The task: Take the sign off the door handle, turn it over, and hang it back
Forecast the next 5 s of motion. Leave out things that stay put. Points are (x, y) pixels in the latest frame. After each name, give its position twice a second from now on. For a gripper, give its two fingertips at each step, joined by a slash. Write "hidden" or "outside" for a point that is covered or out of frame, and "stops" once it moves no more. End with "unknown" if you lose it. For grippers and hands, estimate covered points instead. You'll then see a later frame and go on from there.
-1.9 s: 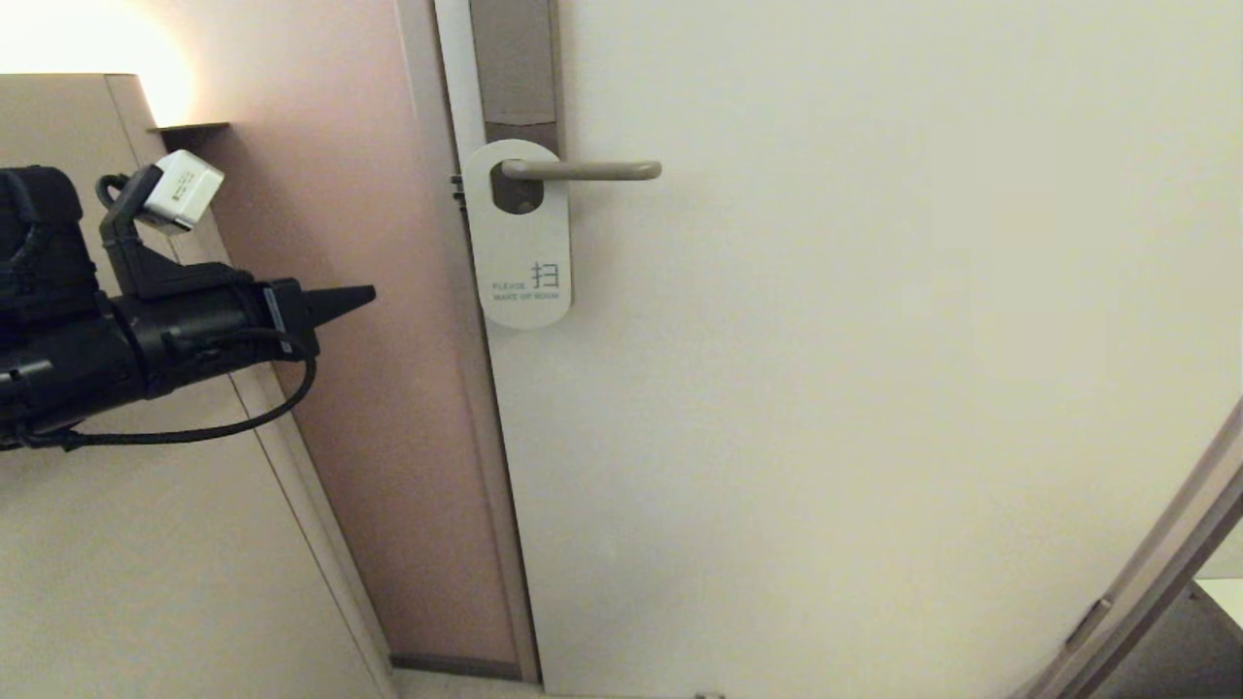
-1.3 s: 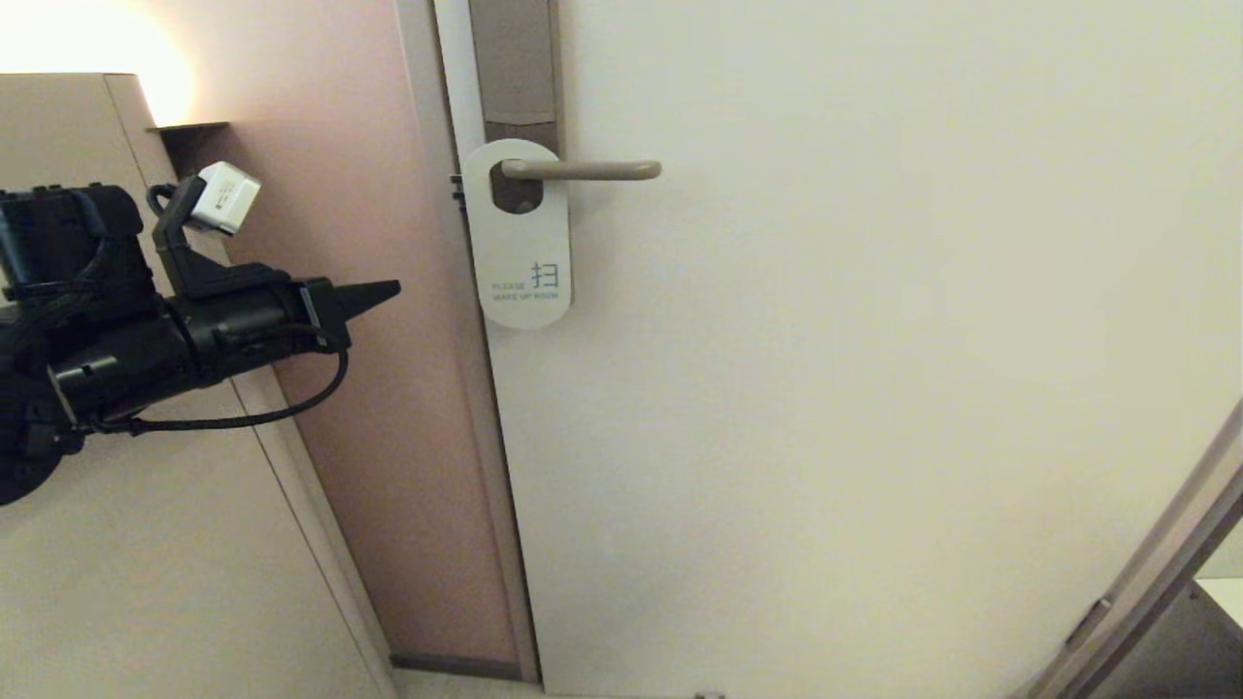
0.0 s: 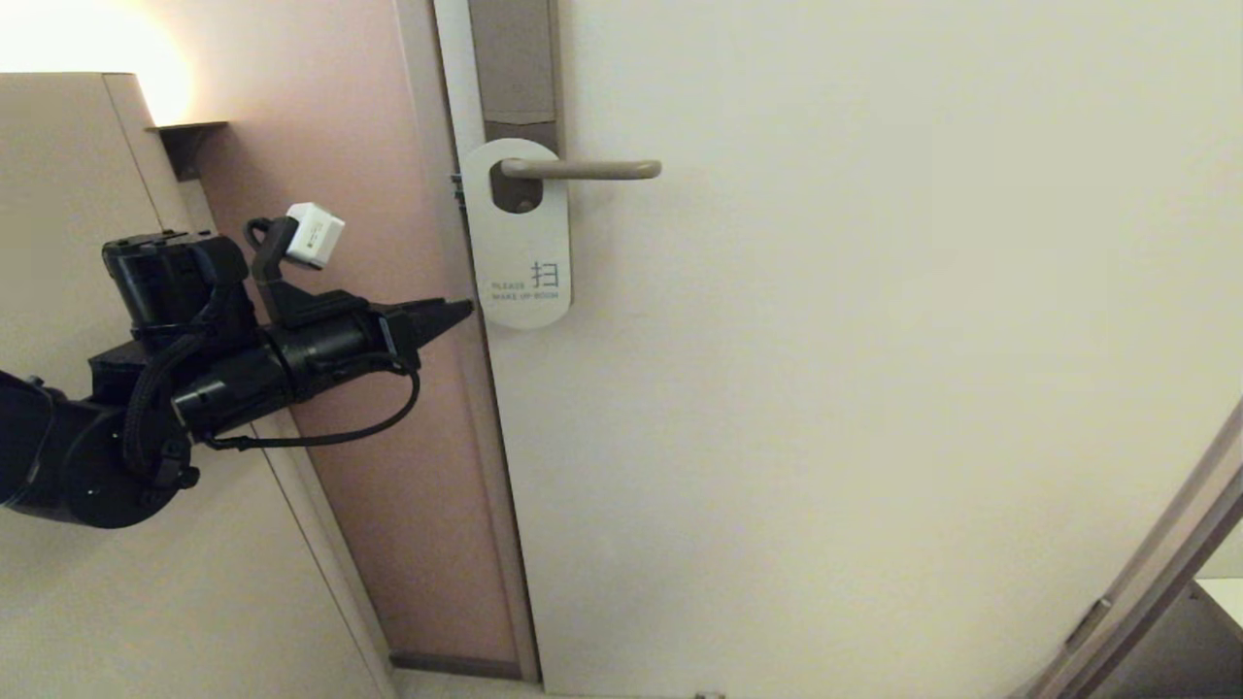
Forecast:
robot's left gripper: (441, 309)/(467, 312) (430, 290)/(479, 298) (431, 287)/(484, 294) (461, 286)/(512, 294) (480, 291)/(532, 299) (498, 290)/(551, 302) (496, 281)/(549, 292) (500, 261)/(554, 270) (505, 268)/(566, 279) stops

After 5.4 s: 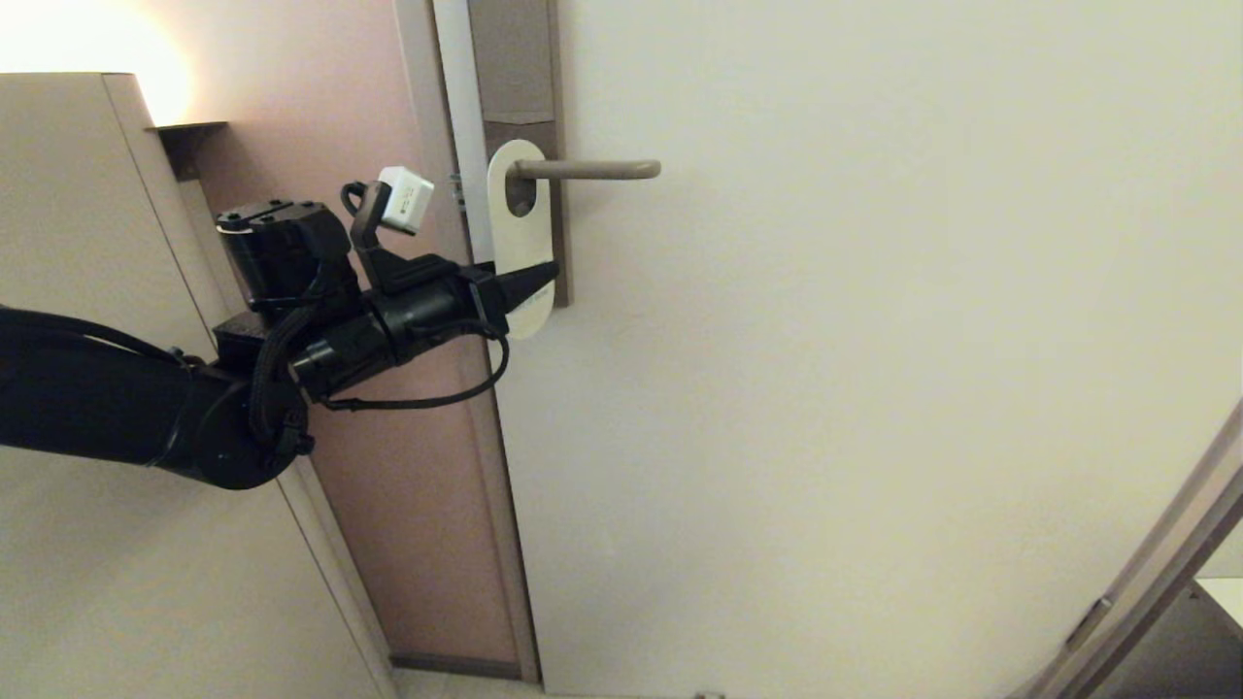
white door hanger sign: (521, 241) (531, 241) (540, 241) (556, 237) (580, 226) (604, 223) (629, 226) (648, 215) (673, 238) (698, 261) (719, 287)
robot's left gripper: (522, 267)/(555, 273) (537, 270)/(539, 271) (549, 271)/(551, 272) (564, 269)/(566, 270) (576, 250)/(578, 250) (616, 254)/(618, 255) (628, 256)/(631, 257) (652, 243)/(654, 244) (680, 253)/(682, 253) (728, 291)/(731, 292) (712, 336)/(715, 337)

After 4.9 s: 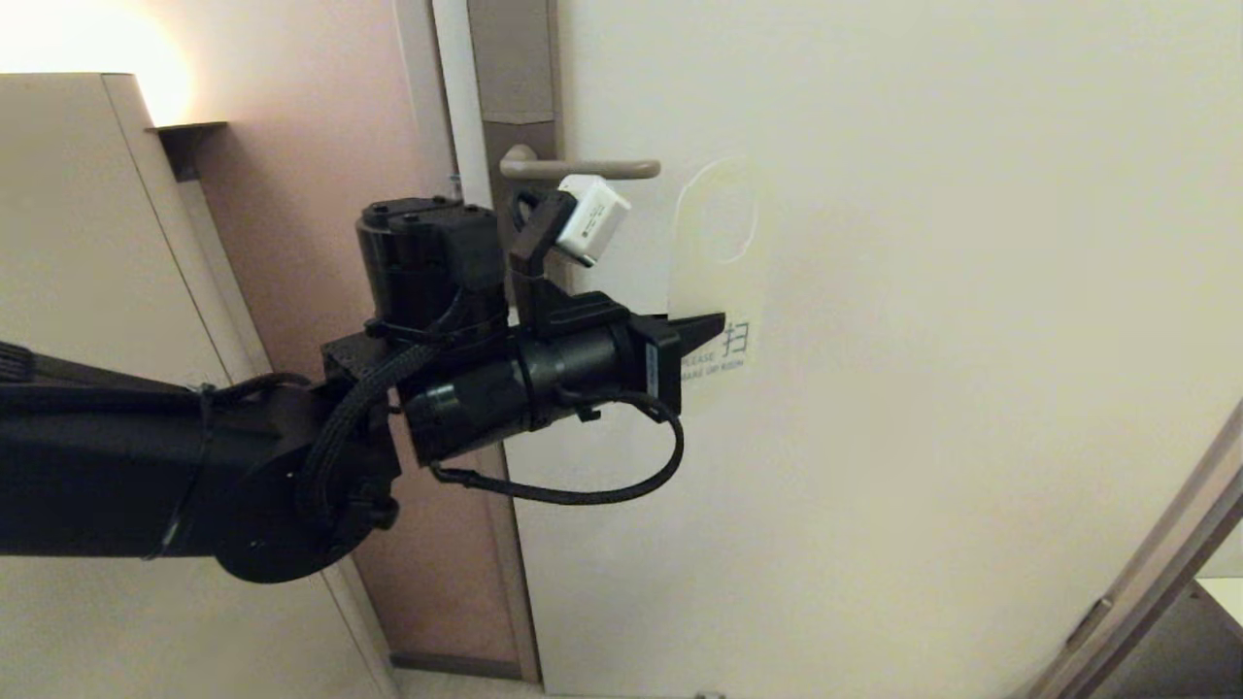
white door hanger sign: (717, 278) (724, 312) (732, 346) (730, 348) (728, 353) (738, 340) (745, 326) (748, 325) (759, 319) (786, 310) (814, 309)
robot's left gripper: (714, 325)/(717, 326) (709, 367)/(711, 369) (722, 413)/(723, 415) (712, 413)/(713, 415) (710, 413)/(711, 415) (728, 375)/(729, 377) (734, 380)/(734, 382) (738, 374)/(739, 375) (745, 370)/(746, 371) (777, 359)/(778, 361) (805, 347)/(807, 348)
robot's right gripper: outside outside outside outside outside outside outside outside (1148, 485)/(1150, 484) (1018, 430)/(1019, 429) (945, 396)/(945, 395)

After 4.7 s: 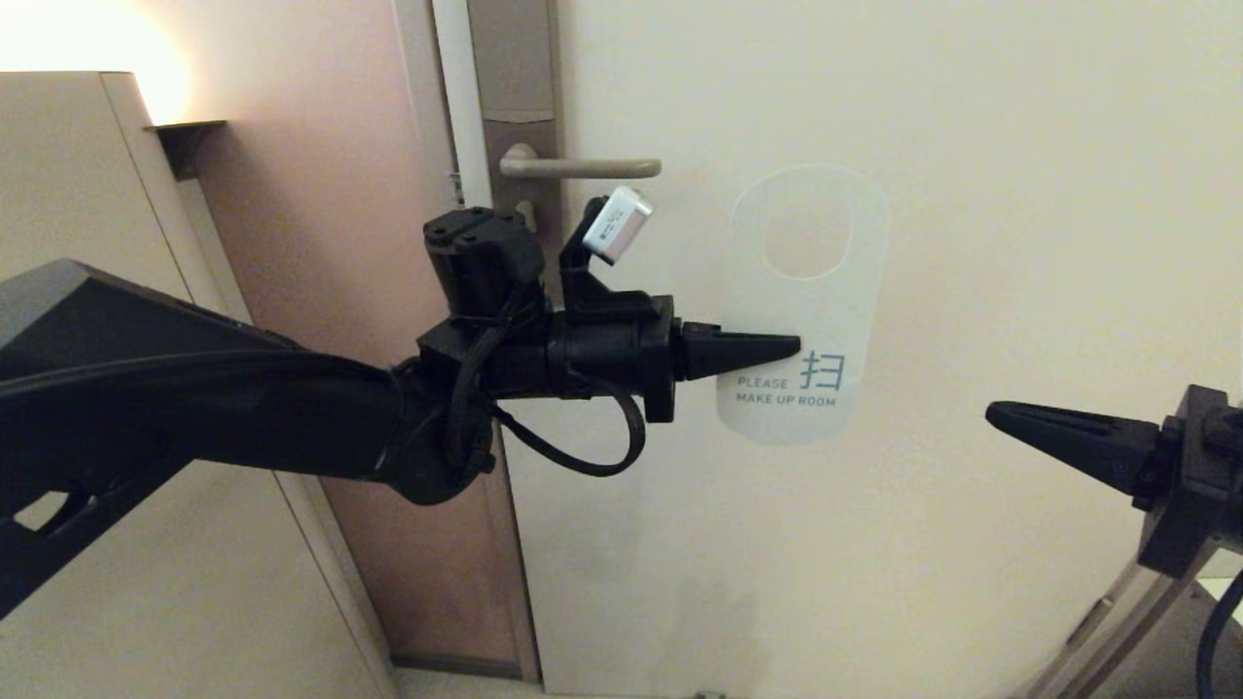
white door hanger sign: (802, 307) (825, 310) (834, 309) (847, 305) (884, 291) (911, 283) (914, 298) (917, 302) (909, 300) (901, 298) (898, 293)
robot's left gripper: (792, 351)/(793, 353) (812, 349)/(813, 351) (826, 352)/(827, 354) (830, 351)/(832, 353) (873, 329)/(875, 330) (901, 332)/(903, 334) (899, 347)/(900, 349) (917, 354)/(919, 356) (920, 352)/(922, 354) (899, 348)/(900, 349) (887, 344)/(888, 345)
robot's right gripper: (987, 407)/(988, 406) (923, 398)/(924, 397) (898, 396)/(915, 370) (873, 429)/(907, 375) (855, 460)/(889, 384) (854, 473)/(887, 386) (860, 460)/(892, 375) (873, 460)/(901, 370) (881, 463)/(904, 370) (866, 461)/(893, 372) (845, 438)/(886, 364)

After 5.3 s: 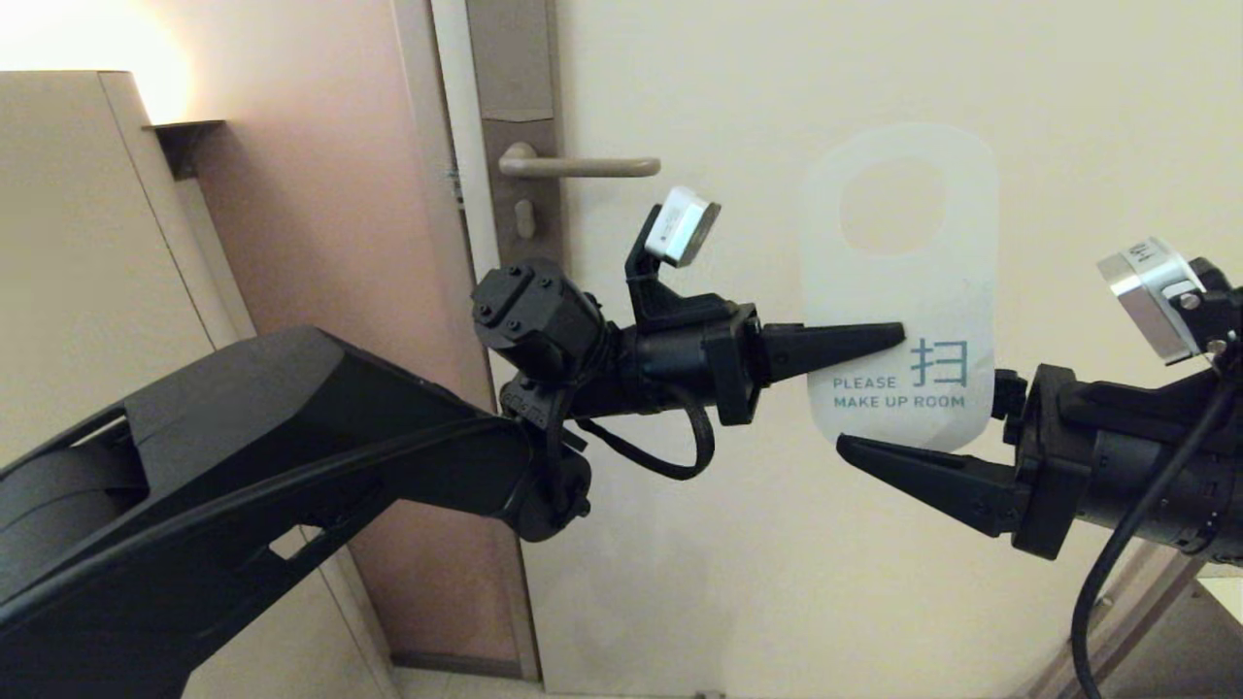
white door hanger sign: (899, 289) (902, 297) (900, 306) (898, 311) (895, 313) (897, 317) (896, 322) (899, 331) (905, 352) (911, 374) (922, 397)
robot's left gripper: (894, 340)/(895, 341) (897, 349)/(898, 350) (894, 359)/(895, 360) (893, 361)/(894, 362) (894, 367)/(895, 369) (894, 368)/(898, 373) (884, 363)/(908, 393) (834, 367)/(855, 404) (765, 346)/(775, 377) (688, 374)/(688, 421) (620, 382)/(613, 423)
robot's right gripper: (839, 437)/(883, 366) (832, 434)/(876, 364) (832, 440)/(876, 369) (843, 424)/(867, 385) (856, 409)/(857, 407) (856, 411)/(857, 409) (855, 415)/(857, 413) (859, 427)/(860, 425) (865, 437)/(866, 434) (872, 457)/(873, 455) (883, 484)/(884, 482)

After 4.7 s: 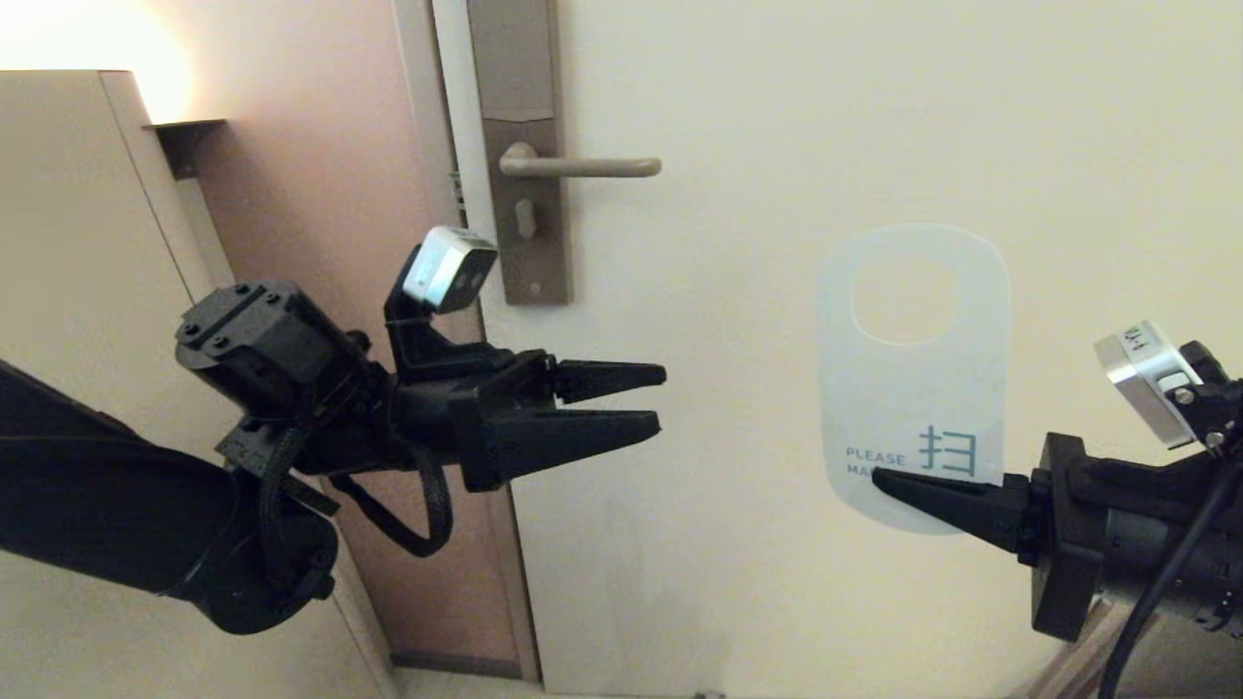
white door hanger sign: (913, 381) (926, 405) (953, 420) (987, 429) (1022, 439) (1041, 437) (1051, 433) (1056, 434) (1055, 439) (1071, 432) (1099, 417)
robot's left gripper: (661, 380)/(658, 431) (604, 386)/(596, 416) (524, 417)/(523, 419) (392, 455)/(393, 456) (294, 463)/(296, 464) (204, 517)/(206, 518) (112, 684)/(116, 685) outside outside stops
robot's right gripper: (877, 470)/(877, 468) (887, 492)/(888, 490) (909, 510)/(910, 507) (937, 519)/(938, 517) (962, 527)/(963, 524) (975, 526)/(976, 523) (982, 526)/(983, 523) (984, 527)/(985, 524) (985, 528)/(986, 525) (993, 529)/(994, 526) (1020, 509)/(1021, 506)

